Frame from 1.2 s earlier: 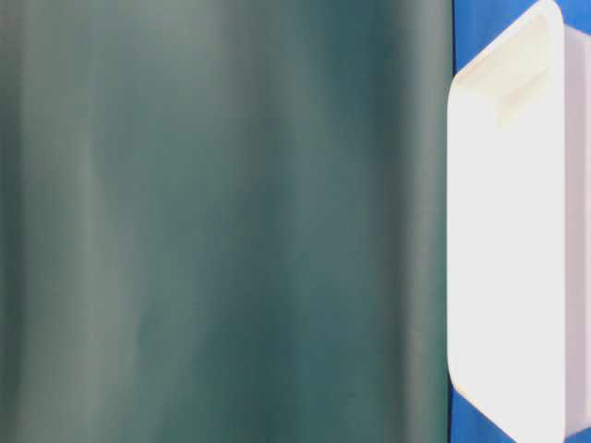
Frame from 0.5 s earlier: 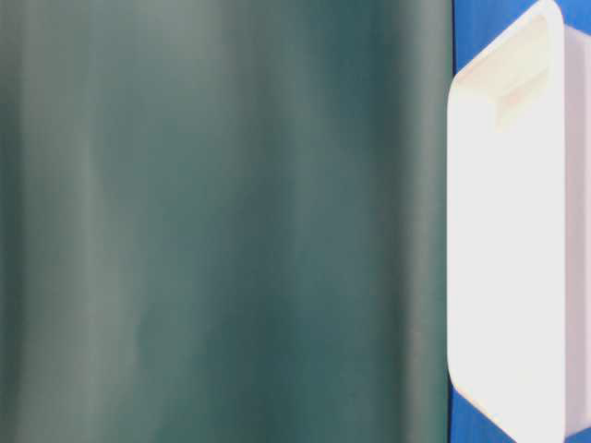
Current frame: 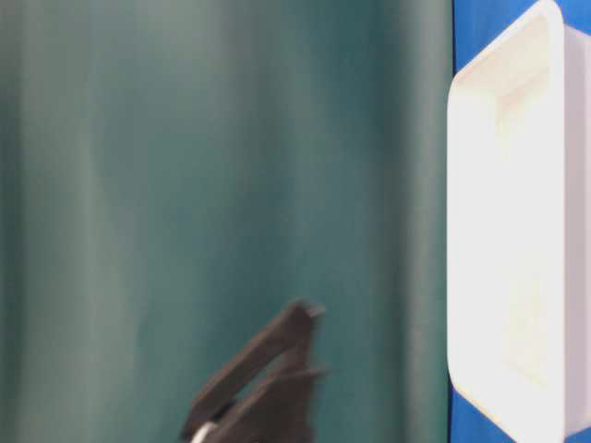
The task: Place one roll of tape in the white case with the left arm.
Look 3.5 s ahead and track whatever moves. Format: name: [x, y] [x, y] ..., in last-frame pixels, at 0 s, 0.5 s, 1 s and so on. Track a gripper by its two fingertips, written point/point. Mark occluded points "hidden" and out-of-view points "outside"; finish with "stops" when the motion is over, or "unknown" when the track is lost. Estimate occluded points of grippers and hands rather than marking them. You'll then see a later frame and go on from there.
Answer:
red tape roll: hidden hidden hidden hidden [453, 215] [484, 225] [514, 235] [533, 241]
black robot gripper: outside outside outside outside [492, 220]/[474, 210] [513, 224]/[499, 216] [534, 228]/[524, 222] [547, 231]/[539, 225]

